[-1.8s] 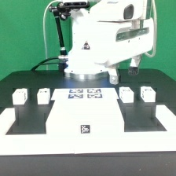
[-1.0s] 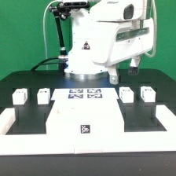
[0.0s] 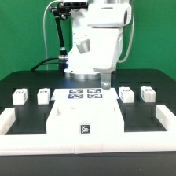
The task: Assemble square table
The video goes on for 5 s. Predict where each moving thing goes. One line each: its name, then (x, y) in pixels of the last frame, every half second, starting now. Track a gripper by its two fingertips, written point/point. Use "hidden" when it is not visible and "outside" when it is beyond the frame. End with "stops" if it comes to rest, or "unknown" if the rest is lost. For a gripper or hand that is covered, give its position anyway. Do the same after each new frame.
white square tabletop: (85, 117) (85, 117) (85, 117) (85, 117) (85, 117) (86, 116) (85, 116) (89, 117) (97, 118) (103, 119) (123, 121)
gripper: (106, 87)/(111, 78) (99, 91)/(101, 82) (97, 95)/(97, 85) (96, 97)/(95, 87) (91, 105)/(91, 93) (91, 109)/(92, 98) (91, 104)/(91, 103) (91, 104)/(91, 103) (102, 107)/(102, 106) (103, 108)/(103, 106) (121, 111)/(120, 109)

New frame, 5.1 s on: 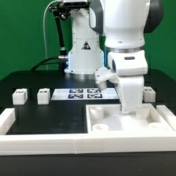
gripper: (124, 111)/(123, 110) (127, 111)/(127, 110) (128, 115)/(125, 107) (128, 117)/(124, 105) (127, 100)/(131, 91) (128, 99)/(133, 91) (128, 94)/(147, 89) (134, 92)/(157, 89) (140, 87)/(163, 86) (138, 88)/(161, 87) (135, 87)/(158, 87)

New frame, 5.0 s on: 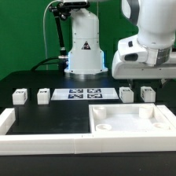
white table leg with tags: (148, 94) (148, 94) (148, 94) (148, 94) (148, 94) (149, 94) (150, 93) (150, 86) (152, 85) (154, 80) (156, 75)
gripper: (135, 87)/(158, 87) (137, 86)/(160, 86) (139, 86)/(161, 86) (140, 90)/(162, 89) (139, 92)/(161, 91) (145, 91)/(155, 91) (145, 91)/(155, 91) (143, 77)/(153, 76) (145, 85)/(155, 84) (148, 74)/(160, 72) (152, 74)/(163, 72)

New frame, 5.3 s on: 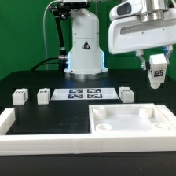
white table leg with tags: (157, 71) (160, 75) (164, 79) (163, 85) (163, 89) (163, 92) (162, 100) (163, 108) (163, 110) stops
gripper: (150, 69)/(162, 67) (152, 69)/(164, 67) (155, 77)/(168, 75) (153, 81)/(166, 79) (155, 87)/(168, 85) (152, 90)/(165, 89) (151, 98)/(165, 96) (153, 105)/(167, 103) (153, 107)/(167, 105) (146, 109)/(174, 105) (145, 108)/(174, 104)

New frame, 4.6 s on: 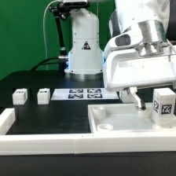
gripper: (145, 109)/(174, 105) (144, 105)/(174, 101) (145, 91)/(174, 87) (144, 96)/(174, 90) (148, 95)/outside (149, 96)/outside (151, 100)/outside (157, 100)/(172, 97) (158, 100)/(172, 97) (154, 100)/(170, 99) (154, 99)/(168, 100)

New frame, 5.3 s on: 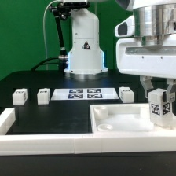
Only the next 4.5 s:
gripper: (154, 98)/(166, 101) (148, 98)/(174, 102) (144, 99)/outside (144, 101)/outside (150, 102)/outside (155, 101)/(173, 98) (157, 101)/(170, 99) (156, 101)/(172, 100) (153, 101)/(169, 101) (152, 100)/(165, 102)

